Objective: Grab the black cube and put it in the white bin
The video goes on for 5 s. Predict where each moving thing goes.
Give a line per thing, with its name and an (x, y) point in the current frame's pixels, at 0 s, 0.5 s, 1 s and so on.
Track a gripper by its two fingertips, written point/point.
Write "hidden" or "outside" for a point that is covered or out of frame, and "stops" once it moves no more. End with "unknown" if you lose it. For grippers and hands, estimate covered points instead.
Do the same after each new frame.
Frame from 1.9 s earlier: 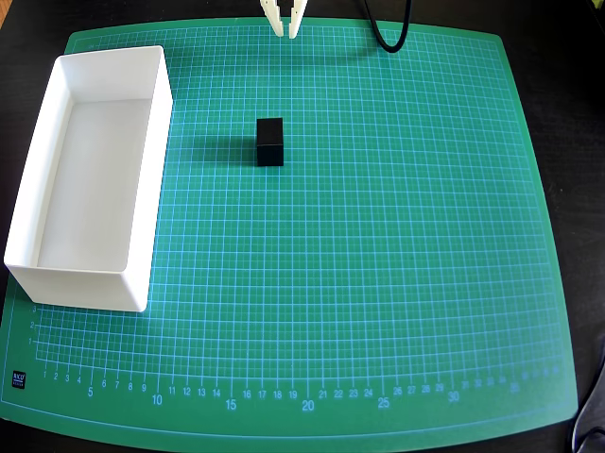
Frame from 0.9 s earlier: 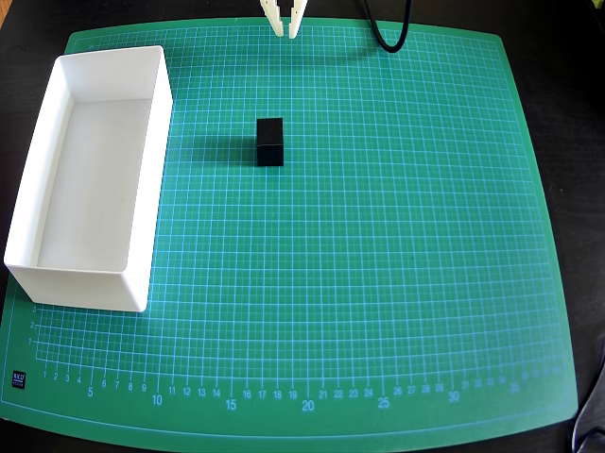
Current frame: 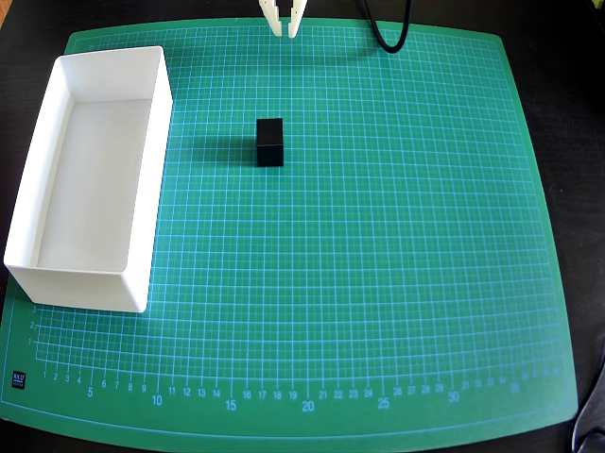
white robot gripper: (278, 36)/(292, 37) outside outside (233, 103)/(290, 102) (238, 139)/(291, 139) (231, 140)/(284, 143) (245, 146)/(283, 146) (255, 146)/(283, 146) (257, 146)/(283, 146) outside outside

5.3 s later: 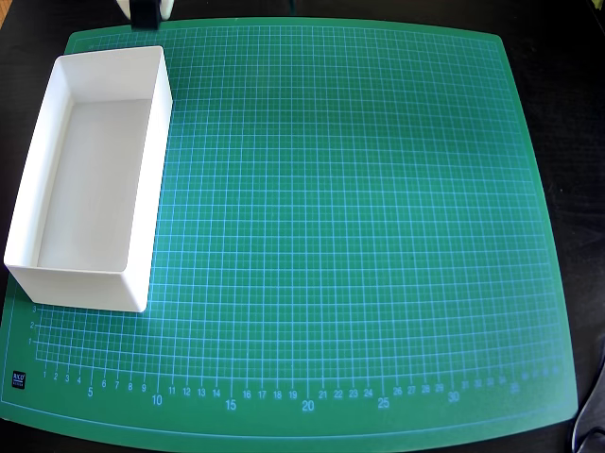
black cube: (146, 8) (118, 52) (90, 96) (77, 113) (69, 123) (73, 145) (82, 183) stops
white robot gripper: (130, 18)/(164, 19) (103, 61)/(137, 62) (75, 104)/(109, 105) (62, 121)/(96, 122) (54, 131)/(87, 133) (51, 135)/(89, 136) (48, 143)/(95, 142) (32, 64)/(82, 59) outside outside (227, 20)/(278, 20)

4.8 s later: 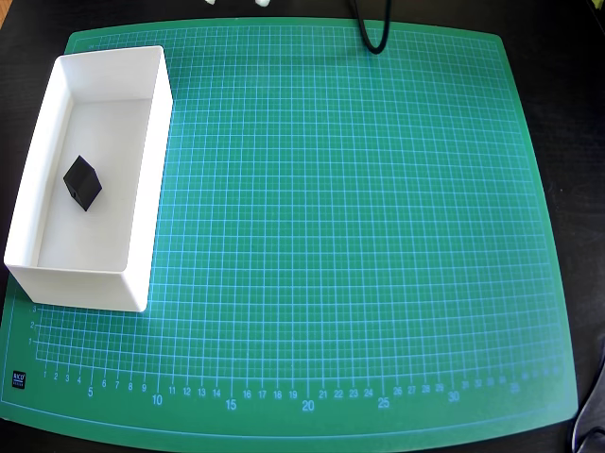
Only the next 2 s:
white robot gripper: (211, 3)/(263, 6) (244, 38)/(295, 35) (250, 40)/(297, 38) (264, 36)/(295, 37) (290, 33)/(302, 35)

